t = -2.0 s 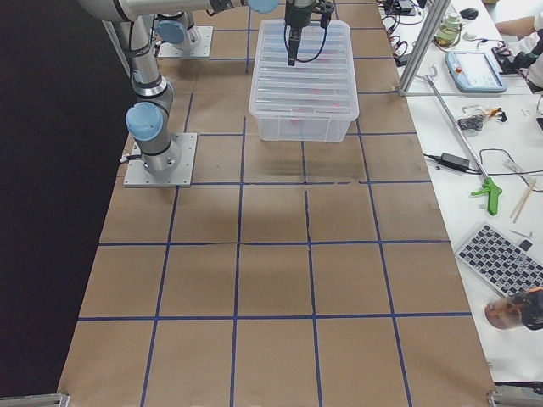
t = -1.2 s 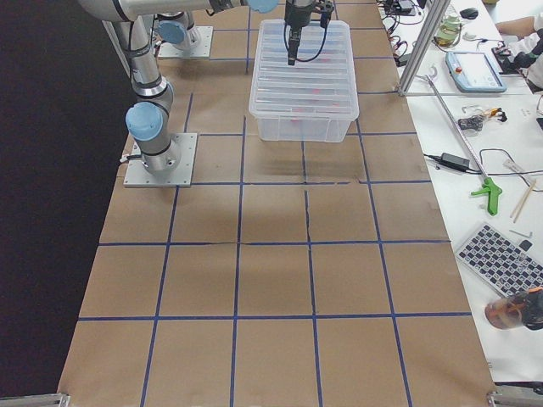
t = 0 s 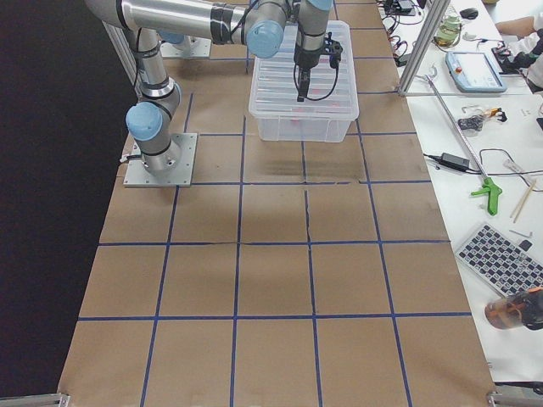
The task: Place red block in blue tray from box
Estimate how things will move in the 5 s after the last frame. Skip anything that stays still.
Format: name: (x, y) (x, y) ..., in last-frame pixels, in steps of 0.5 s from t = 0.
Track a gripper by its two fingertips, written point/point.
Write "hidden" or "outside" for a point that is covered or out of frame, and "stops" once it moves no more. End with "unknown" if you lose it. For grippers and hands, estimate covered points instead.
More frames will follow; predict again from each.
clear plastic box lid: (304, 67) (304, 67) (304, 67) (304, 68) (305, 69) (305, 78) (305, 85) (305, 90) (305, 98) stops
robot's right gripper: (300, 82)/(300, 100) (294, 101)/(293, 120) (289, 109)/(288, 127) (289, 114)/(288, 132) (291, 120)/(290, 138) (291, 128)/(291, 147) (290, 137)/(289, 157) (290, 144)/(290, 164) (290, 154)/(289, 174) (291, 155)/(290, 175) (294, 133)/(293, 151)

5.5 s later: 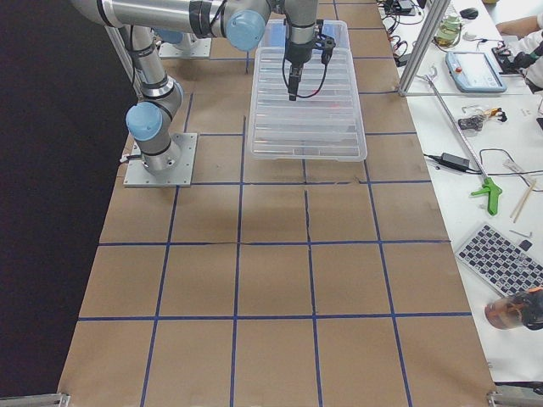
robot's left gripper: (311, 6)/(292, 9) (309, 27)/(290, 28) (310, 50)/(291, 51) (308, 59)/(291, 60) (308, 60)/(291, 62) (303, 63)/(296, 63) (306, 52)/(299, 53) (306, 26)/(299, 27) (309, 5)/(302, 6) (308, 0)/(301, 1) (310, 11)/(304, 11)
robot's right gripper: (297, 82)/(293, 100) (299, 54)/(294, 71) (298, 48)/(294, 65) (293, 48)/(290, 64) (292, 48)/(288, 64) (292, 48)/(289, 64) (292, 49)/(289, 65) (292, 49)/(289, 65) (295, 57)/(293, 74) (299, 93)/(297, 113) (295, 141)/(292, 162)

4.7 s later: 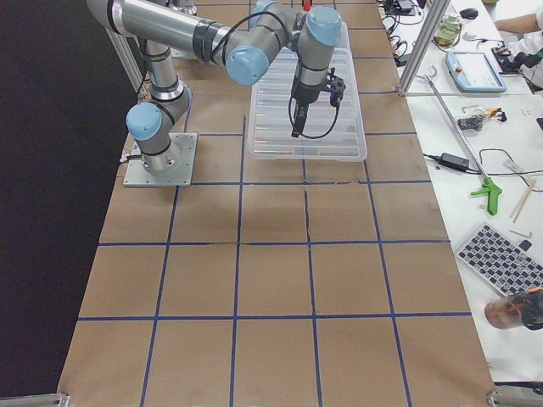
clear plastic box lid: (306, 102) (306, 102) (306, 101) (307, 100) (307, 98) (307, 94) (306, 88) (305, 83) (306, 76) (306, 71) (306, 69)
robot's left gripper: (309, 5)/(302, 5) (311, 17)/(304, 17) (309, 30)/(302, 29) (313, 27)/(298, 27) (312, 12)/(295, 13) outside outside outside outside outside outside
robot's right gripper: (298, 114)/(295, 135) (292, 154)/(289, 176) (288, 168)/(283, 190) (287, 165)/(282, 187) (286, 160)/(282, 182) (287, 154)/(285, 176) (288, 146)/(286, 167) (286, 139)/(285, 161) (288, 130)/(287, 151) (288, 124)/(287, 144) (288, 117)/(288, 137)

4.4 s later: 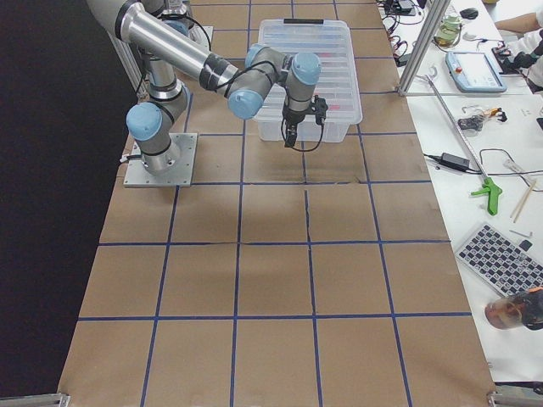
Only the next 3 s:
robot's right gripper: (288, 125)/(287, 146) (288, 118)/(288, 138) (291, 114)/(291, 134) (296, 90)/(295, 110) (293, 56)/(289, 74) (290, 50)/(286, 67) (290, 48)/(285, 65)

